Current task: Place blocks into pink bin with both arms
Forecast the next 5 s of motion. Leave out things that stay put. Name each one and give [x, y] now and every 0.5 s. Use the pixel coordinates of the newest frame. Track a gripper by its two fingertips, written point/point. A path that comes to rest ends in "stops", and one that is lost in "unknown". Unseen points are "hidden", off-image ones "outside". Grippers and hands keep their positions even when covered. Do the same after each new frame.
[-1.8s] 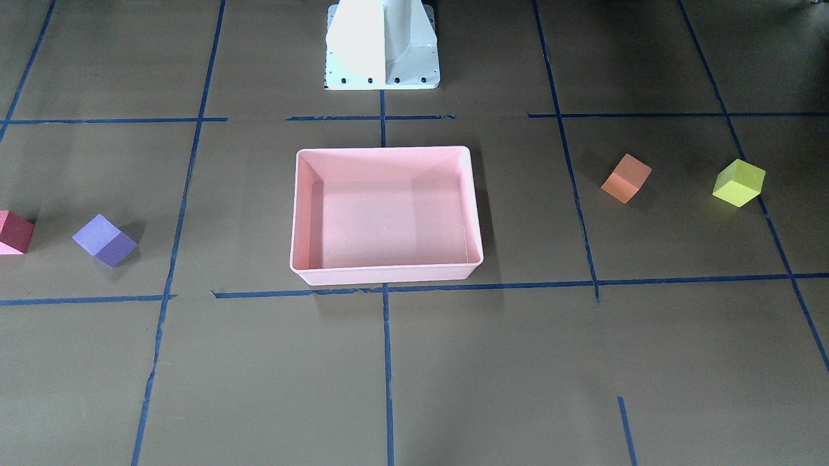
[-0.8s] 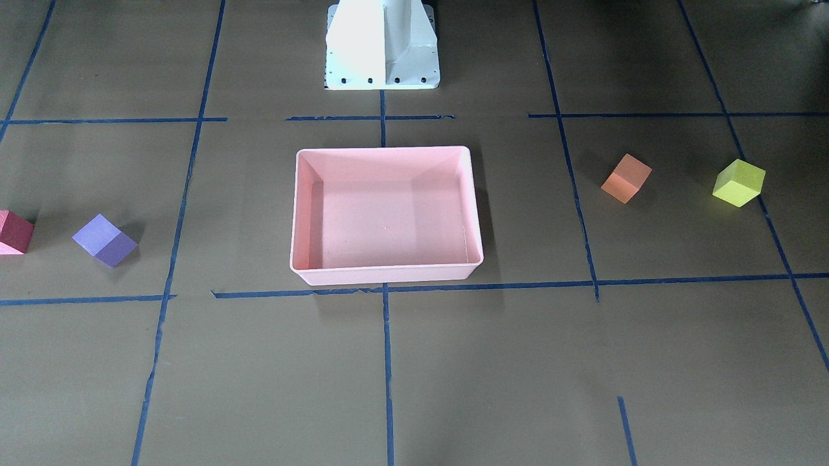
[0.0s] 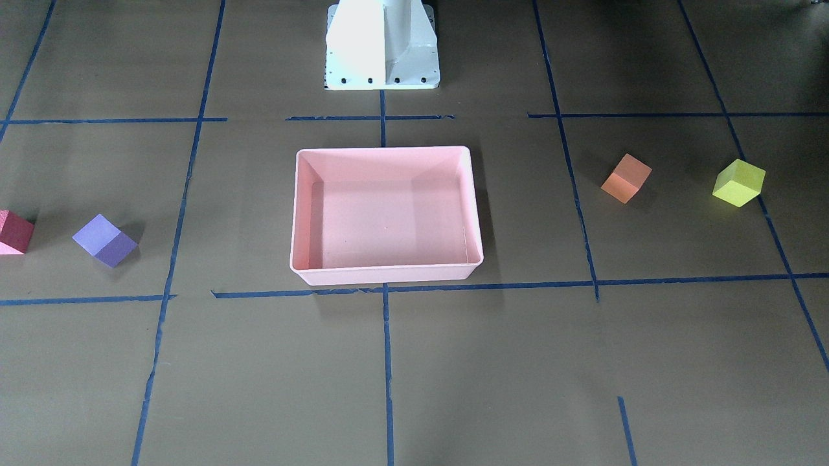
red block: [9, 233] [9, 233] [9, 233] [9, 233] [9, 233] [9, 233] [9, 233] [14, 231] [19, 228] [51, 217] [137, 187]
robot's right gripper: outside outside outside outside [6, 207]/outside [11, 213]/outside [16, 222]/outside [21, 229]/outside [28, 237]/outside [58, 215]/[26, 222] [132, 182]/[101, 190]

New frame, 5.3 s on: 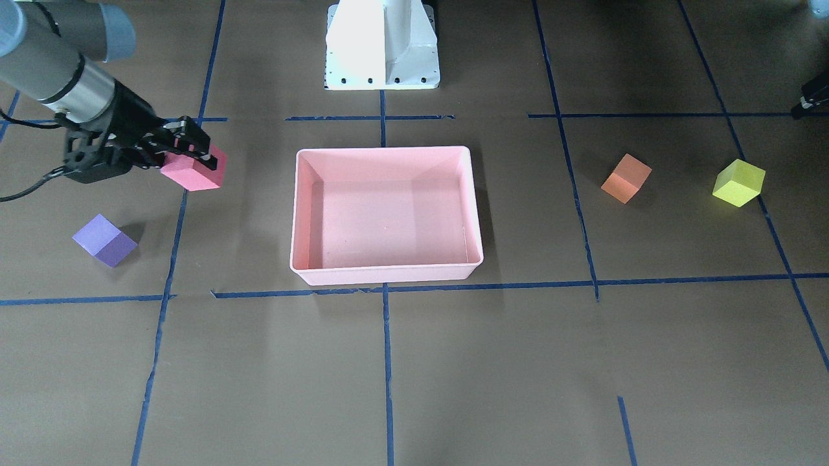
red block: [194, 167] [258, 189] [322, 211] [340, 218] [335, 216] stops
orange block: [626, 177] [626, 177] [626, 177] [626, 177] [626, 177] [626, 177] [626, 177] [626, 177] [603, 165] [580, 152] [541, 149]
robot's left gripper: outside/[794, 115] [796, 142]/[752, 134] [740, 164]/[696, 150] [670, 185]/[627, 164] [654, 192]/[612, 171] [642, 187]/[602, 167] [645, 187]/[606, 168] [649, 187]/[610, 168] [642, 191]/[605, 174] [612, 178]/[588, 166] [541, 148]/[517, 136]
robot's right gripper: [212, 168]/[183, 175] [333, 169]/[302, 170] [372, 180]/[333, 180] [376, 174]/[330, 177] [342, 156]/[295, 159] [320, 145]/[273, 147] [316, 145]/[269, 148] [313, 144]/[266, 146] [300, 144]/[253, 146] [275, 145]/[228, 145] [199, 159]/[151, 155]

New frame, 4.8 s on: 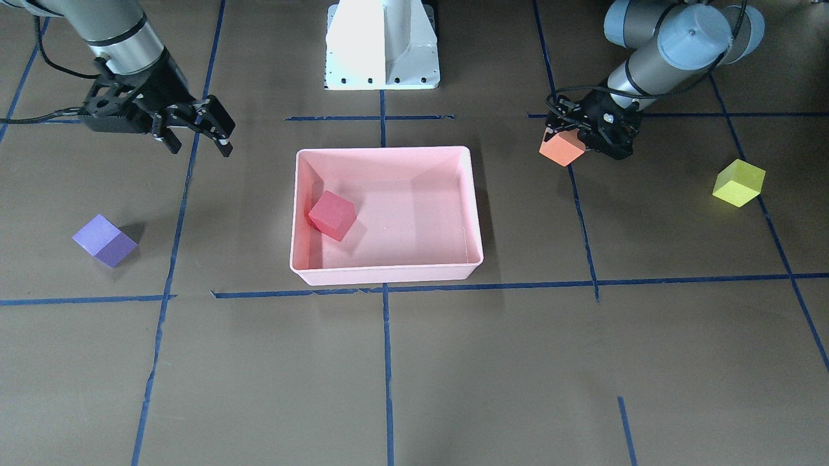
purple block: [105, 241] [105, 241] [105, 241] [105, 241] [105, 241] [105, 241] [105, 241] [105, 241] [105, 241] [111, 236] [131, 222]
orange block: [565, 144] [493, 160] [443, 177] [435, 194] [426, 212] [421, 224] stops
robot's left gripper: [568, 154]/[545, 142] [488, 147]/[462, 136] [439, 194]/[411, 187] [436, 216]/[399, 209] [441, 217]/[394, 209] [442, 208]/[395, 199] [442, 206]/[396, 196] [442, 202]/[395, 192] [444, 196]/[398, 185] [451, 183]/[403, 170] [493, 149]/[444, 131]
robot's right gripper: [229, 153]/[182, 150] [155, 169]/[106, 162] [96, 182]/[42, 178] [77, 202]/[24, 197] [90, 229]/[43, 215] [107, 231]/[65, 211] [121, 229]/[80, 210] [127, 242]/[86, 221] [120, 249]/[81, 226] [117, 252]/[82, 228] [128, 249]/[102, 231]

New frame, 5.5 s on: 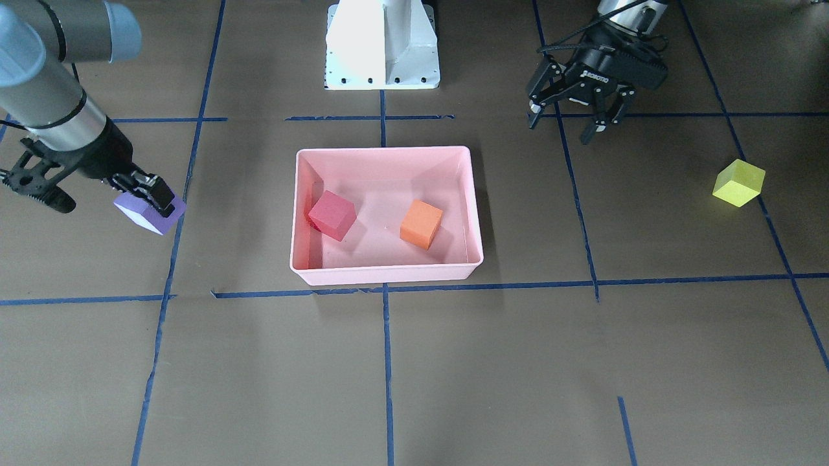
purple block: [150, 208] [273, 150] [342, 139] [368, 152] [361, 166] [353, 180] stops
yellow block: [738, 183] [738, 183] [738, 183] [738, 183] [738, 183] [738, 183] [738, 183] [738, 183] [735, 185] [653, 179] [530, 168]
robot's left gripper: [578, 144]/[530, 130] [684, 151]/[632, 136] [775, 175]/[724, 157] [798, 181]/[749, 165] [800, 179]/[752, 165] [802, 177]/[755, 162] [793, 185]/[749, 166] [767, 188]/[727, 167] [754, 191]/[720, 172] [714, 208]/[690, 195] [562, 185]/[538, 171]
robot's right gripper: [170, 213]/[142, 201] [290, 141]/[262, 131] [372, 143]/[346, 133] [386, 155]/[361, 145] [384, 165]/[358, 154] [385, 165]/[345, 149] [366, 159]/[326, 143] [359, 157]/[319, 142] [332, 150]/[294, 133] [301, 151]/[264, 133] [264, 146]/[226, 130]

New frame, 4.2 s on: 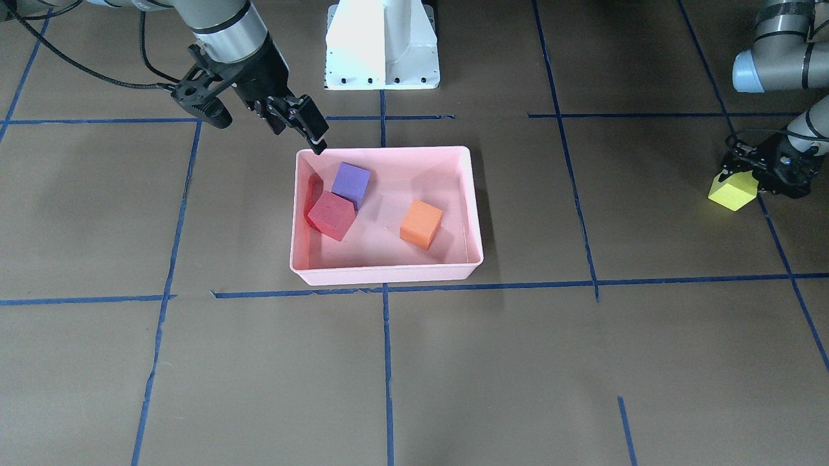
yellow block: [734, 186] [612, 175] [490, 164] [459, 162] [438, 165] [440, 177] [442, 190] [443, 198] stops
robot's left gripper: [744, 194]/[717, 180] [678, 208]/[654, 195] [502, 172]/[478, 158] [437, 164]/[413, 152] [448, 167]/[420, 153] [470, 157]/[430, 136] [556, 148]/[516, 130] [692, 159]/[648, 140] outside/[795, 134] outside outside
robot's right gripper: [321, 150]/[283, 132] [286, 148]/[249, 131] [257, 148]/[219, 131] [247, 151]/[210, 134] [247, 151]/[209, 134] [227, 154]/[189, 136] [147, 158]/[105, 143] [68, 171]/[18, 160] outside outside outside

